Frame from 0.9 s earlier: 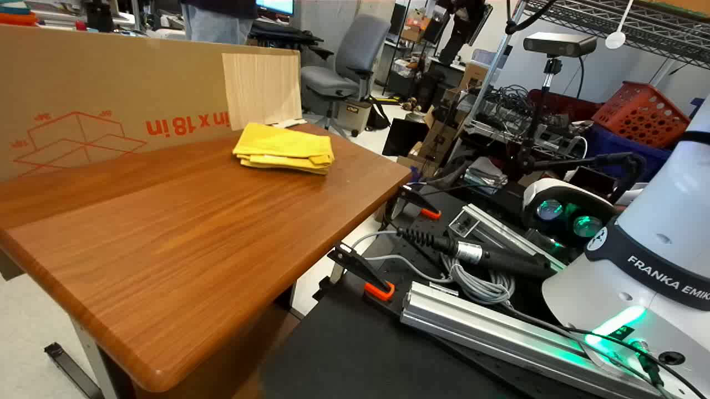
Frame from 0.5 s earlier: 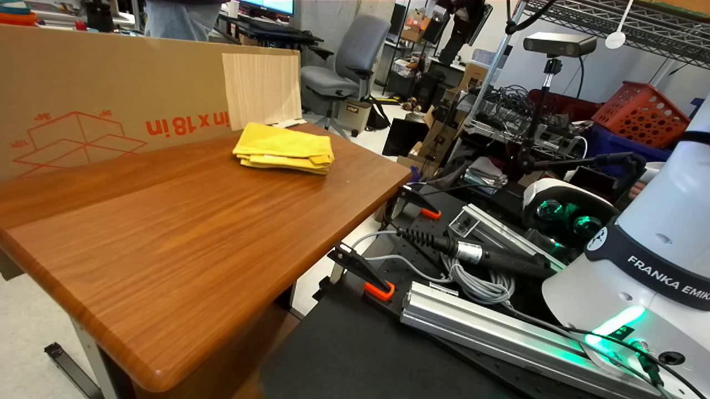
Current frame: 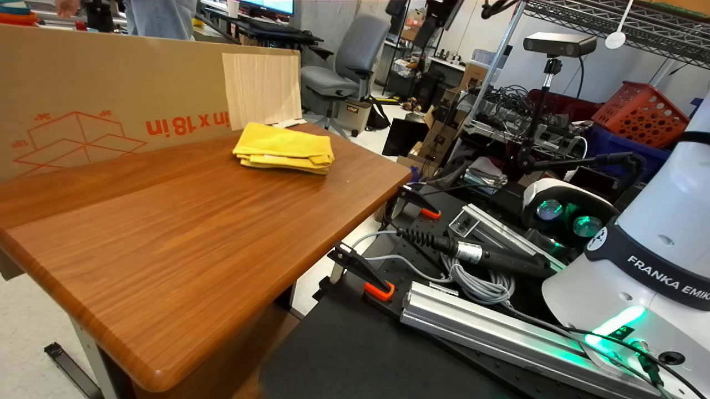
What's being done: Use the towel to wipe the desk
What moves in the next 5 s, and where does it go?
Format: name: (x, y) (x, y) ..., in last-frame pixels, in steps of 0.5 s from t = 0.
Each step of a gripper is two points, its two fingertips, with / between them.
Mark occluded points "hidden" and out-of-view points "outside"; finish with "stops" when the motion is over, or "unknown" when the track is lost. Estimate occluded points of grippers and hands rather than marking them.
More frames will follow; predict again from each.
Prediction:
folded yellow towel: (284, 149) (284, 149) (284, 149) (284, 149) (289, 154) (283, 170) (292, 187) (290, 193) (284, 194) (279, 196) (273, 199)
gripper: (417, 47)/(393, 19) (356, 69)/(312, 48) (316, 115)/(275, 102) (304, 135)/(264, 124) (314, 149)/(274, 141) (316, 171)/(273, 171) (330, 196)/(290, 205) (322, 198)/(285, 212) (282, 182)/(238, 196) (292, 178)/(250, 190) (300, 191)/(258, 201)

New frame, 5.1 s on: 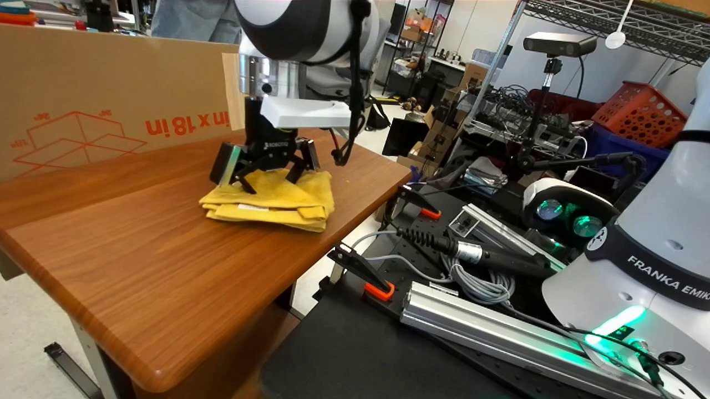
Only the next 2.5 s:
folded yellow towel: (272, 199) (173, 208) (131, 187) (212, 170) (294, 170) (324, 168)
gripper: (292, 196)/(247, 207) (211, 200)/(144, 213) (182, 176)/(110, 178) (242, 168)/(189, 165) (326, 176)/(284, 174) (352, 152)/(312, 143)

